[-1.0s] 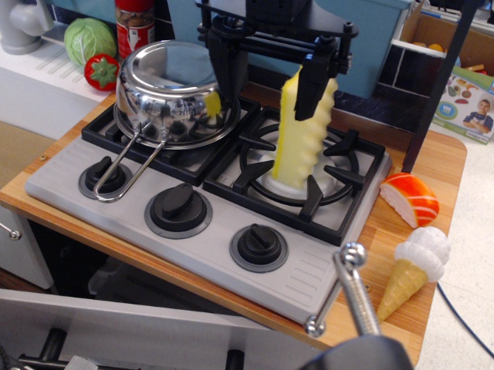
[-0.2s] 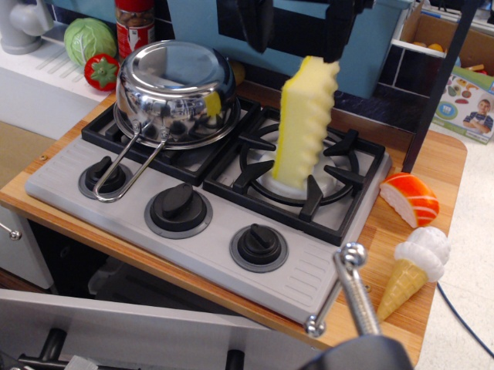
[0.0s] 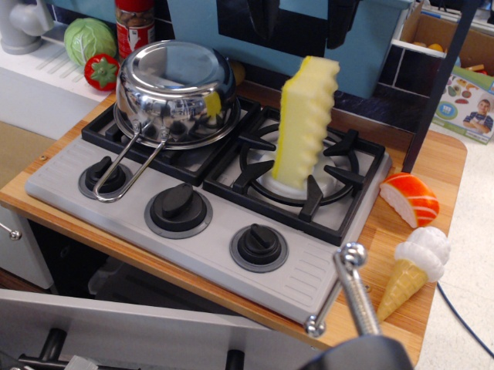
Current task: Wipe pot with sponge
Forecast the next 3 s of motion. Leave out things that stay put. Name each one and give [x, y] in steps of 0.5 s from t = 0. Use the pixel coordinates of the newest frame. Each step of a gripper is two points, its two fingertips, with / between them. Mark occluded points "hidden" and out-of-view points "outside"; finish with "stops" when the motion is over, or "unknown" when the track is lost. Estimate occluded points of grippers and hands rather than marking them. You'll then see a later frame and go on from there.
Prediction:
yellow sponge: [304, 123] [304, 123] [304, 123] [284, 85] [264, 46] [226, 34] [188, 22]
black robot gripper: [265, 39]/[333, 49] [274, 61]/[337, 73] [283, 88]/[342, 99] outside outside outside outside

